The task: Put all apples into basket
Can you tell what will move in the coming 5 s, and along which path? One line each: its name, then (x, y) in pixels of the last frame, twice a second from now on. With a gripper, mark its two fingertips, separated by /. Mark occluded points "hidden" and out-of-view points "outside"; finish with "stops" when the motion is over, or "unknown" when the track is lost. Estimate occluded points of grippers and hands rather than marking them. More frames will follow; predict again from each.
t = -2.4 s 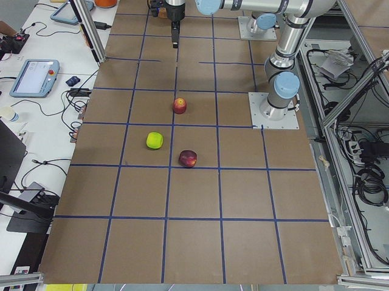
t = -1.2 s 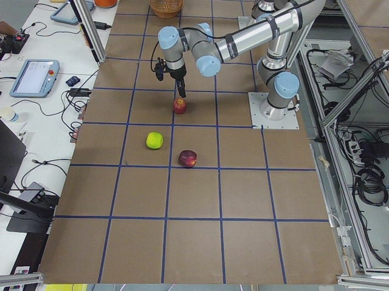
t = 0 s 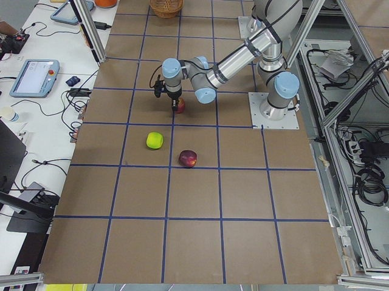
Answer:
red-yellow apple: (178, 105) (174, 87) (173, 65) (175, 60) (176, 59) (176, 59) (176, 59) (176, 59) (176, 59) (175, 55) (174, 48)
robot's left gripper: (176, 111)/(177, 98) (172, 92)/(172, 82) (172, 67)/(170, 58) (175, 62)/(174, 52) (161, 72)/(162, 59) (168, 127)/(172, 112) (178, 162)/(184, 145) (181, 166)/(187, 149) (182, 165)/(188, 149) (185, 164)/(190, 148) (186, 164)/(189, 150)
robot's right gripper: outside outside outside outside outside (172, 11)/(176, 4) (168, 34)/(172, 26) (170, 49)/(174, 41) (171, 59)/(176, 50) (174, 63)/(178, 55) (173, 62)/(177, 55)

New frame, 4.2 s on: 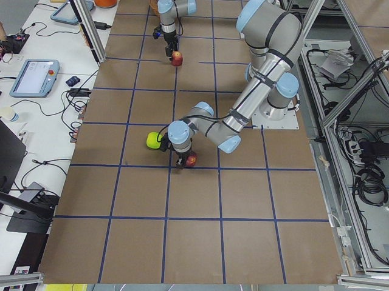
red-yellow apple: (176, 59) (175, 52) (173, 45) hidden hidden hidden (167, 1) (167, 3) hidden hidden hidden
dark red apple: (188, 159) (188, 157) (188, 156) (181, 122) (173, 82) (172, 64) (174, 59) stops
robot's left gripper: (183, 165)/(189, 149) (186, 165)/(190, 149) (184, 163)/(188, 150) (174, 142)/(178, 129) (165, 87)/(167, 77) (174, 69)/(174, 59) (174, 66)/(174, 57) (169, 63)/(169, 52) (156, 81)/(158, 70) (154, 119)/(159, 104) (157, 142)/(163, 126)
robot's right gripper: (172, 61)/(176, 52) (174, 64)/(178, 56) (171, 54)/(175, 48) (168, 19)/(172, 13) outside (167, 0)/outside (166, 4)/outside (167, 4)/outside outside (168, 23)/(170, 16) (168, 47)/(170, 39)

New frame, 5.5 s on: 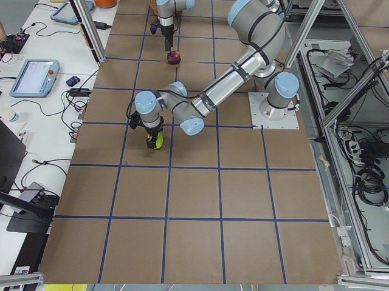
dark red apple: (174, 58) (174, 58) (172, 49) (170, 42) hidden hidden hidden (166, 3) (166, 3) (166, 4) hidden
green apple: (154, 140) (155, 139) (155, 123) (156, 101) (161, 67) (166, 49) (170, 55) (170, 60) stops
robot's left gripper: (155, 146)/(161, 131) (155, 146)/(159, 131) (154, 136)/(158, 122) (157, 107)/(160, 94) (159, 65)/(158, 53) (170, 54)/(169, 43) (171, 60)/(171, 51) (172, 59)/(172, 48) (170, 55)/(170, 42) (187, 53)/(186, 42) (188, 51)/(187, 38)
robot's right gripper: (170, 56)/(172, 48) (172, 62)/(174, 54) (173, 64)/(175, 56) (168, 36)/(171, 29) (168, 0)/outside outside outside outside outside outside (163, 23)/(165, 16)

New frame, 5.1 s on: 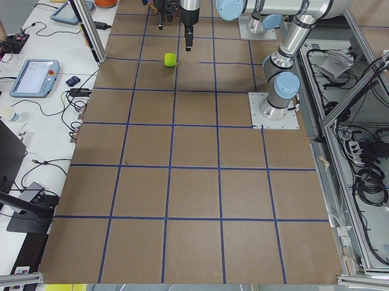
green apple: (170, 60) (170, 60) (170, 60) (170, 56) (169, 45) hidden hidden hidden (167, 5) stops
robot's right gripper: (161, 32)/(163, 24) (162, 54)/(165, 46) (167, 63)/(170, 55) (170, 66)/(173, 58) (169, 59)/(172, 52) (168, 19)/(170, 11) (166, 1)/outside (167, 2)/outside (167, 2)/outside outside outside

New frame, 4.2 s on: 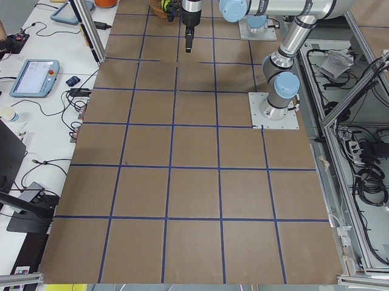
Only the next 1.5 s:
robot's right gripper: (167, 0)/outside outside outside outside

